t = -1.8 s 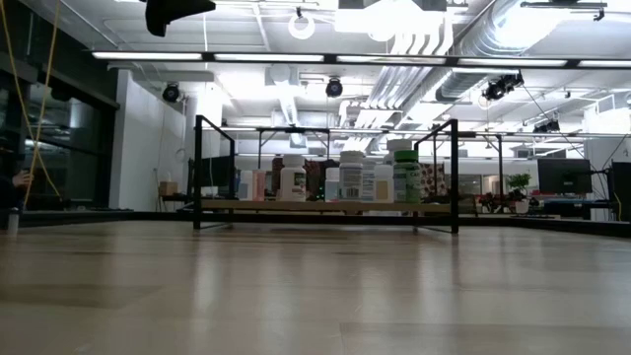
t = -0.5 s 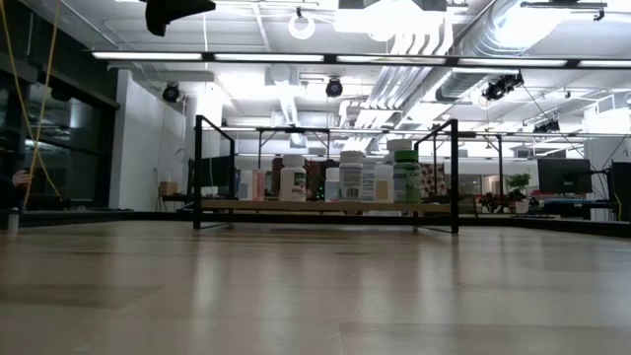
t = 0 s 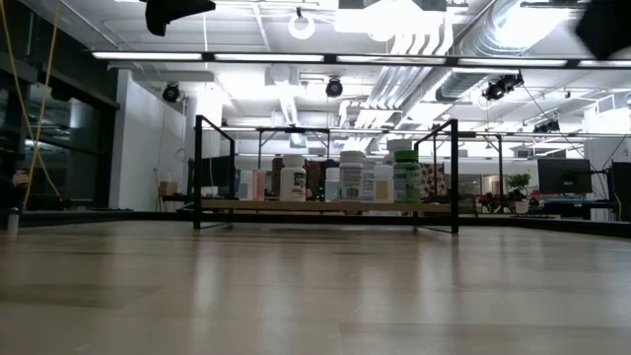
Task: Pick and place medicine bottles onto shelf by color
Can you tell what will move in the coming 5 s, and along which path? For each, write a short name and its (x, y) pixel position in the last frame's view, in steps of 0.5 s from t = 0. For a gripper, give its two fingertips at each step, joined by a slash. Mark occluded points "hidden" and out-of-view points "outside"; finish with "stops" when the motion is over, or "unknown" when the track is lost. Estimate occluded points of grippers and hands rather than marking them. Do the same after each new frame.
amber pill bottle with white cap: hidden (409, 64) (370, 39) (331, 15) hidden hidden hidden hidden hidden (258, 3) (250, 46)
robot's left gripper: (216, 5)/outside outside (243, 2)/outside (284, 2)/outside (306, 0)/outside outside outside outside outside (290, 5)/outside (238, 68)/(232, 40)
robot's right gripper: outside (388, 56)/(395, 83) outside/(305, 8) outside outside outside outside outside outside outside outside/(311, 37)

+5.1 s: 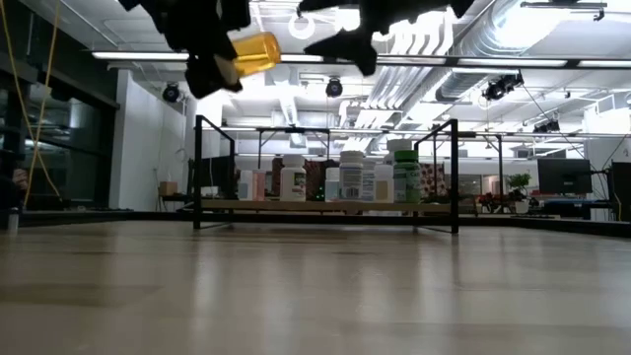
amber pill bottle with white cap: (247, 57) (259, 69) (269, 61) (270, 60) (272, 59) (274, 64) (290, 77) (314, 94) (311, 20) hidden hidden
robot's left gripper: (237, 83)/(231, 56) (251, 100)/(243, 80) (263, 90)/(255, 70) (263, 90)/(255, 70) (266, 88)/(258, 67) (266, 88)/(258, 66) (233, 94)/(224, 58) (226, 60)/(223, 18) (243, 30)/outside outside outside
robot's right gripper: (302, 9)/(306, 50) (276, 46)/(284, 81) (273, 43)/(282, 78) (272, 40)/(280, 73) (273, 42)/(279, 69) (273, 42)/(279, 66) (303, 65)/(307, 86) (334, 91)/(337, 114) (319, 4)/(320, 28) outside outside

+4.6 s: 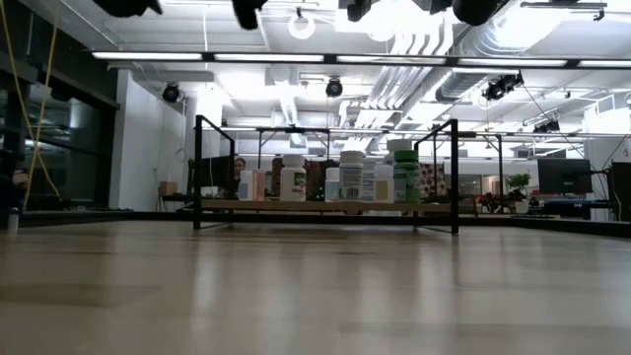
amber pill bottle with white cap: hidden hidden hidden hidden hidden hidden (281, 104) (292, 145) (287, 170) (285, 179) (285, 179)
robot's left gripper: outside outside outside outside outside outside (283, 108)/(298, 103) (288, 150)/(306, 147) (282, 182)/(301, 180) (277, 184)/(302, 183) (276, 160)/(303, 158)

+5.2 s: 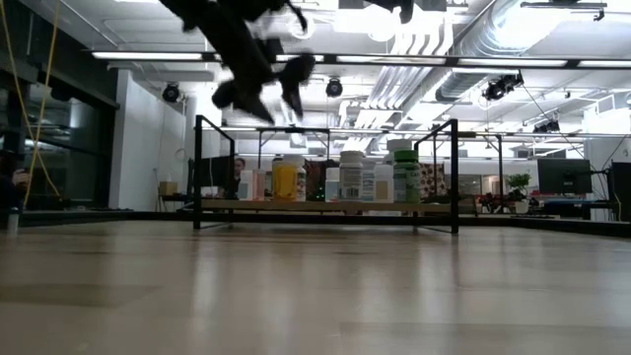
robot's left gripper: (276, 128)/(302, 123) outside outside outside outside outside (146, 26)/(146, 26) (146, 36)/(145, 35) (146, 39)/(146, 38) (146, 73)/(146, 72) (147, 81)/(147, 81)
robot's right gripper: outside outside outside outside outside outside outside (424, 2)/(423, 4) (503, 10)/(503, 10) (510, 9)/(510, 9) (494, 86)/(494, 86)

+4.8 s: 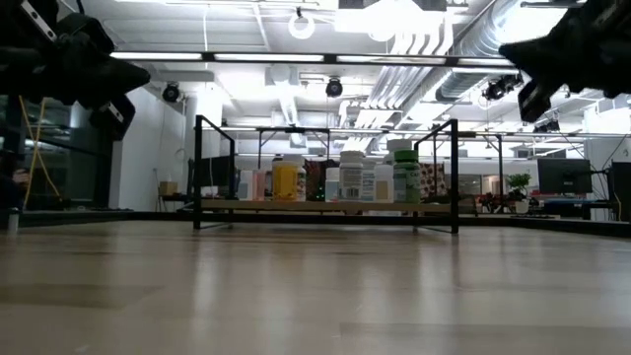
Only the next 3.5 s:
robot's left gripper: (146, 77)/(146, 76) (149, 104)/(149, 104) (146, 62)/(146, 61) (149, 33)/(148, 32) stops
robot's right gripper: (499, 50)/(499, 50) (494, 99)/(494, 99) stops

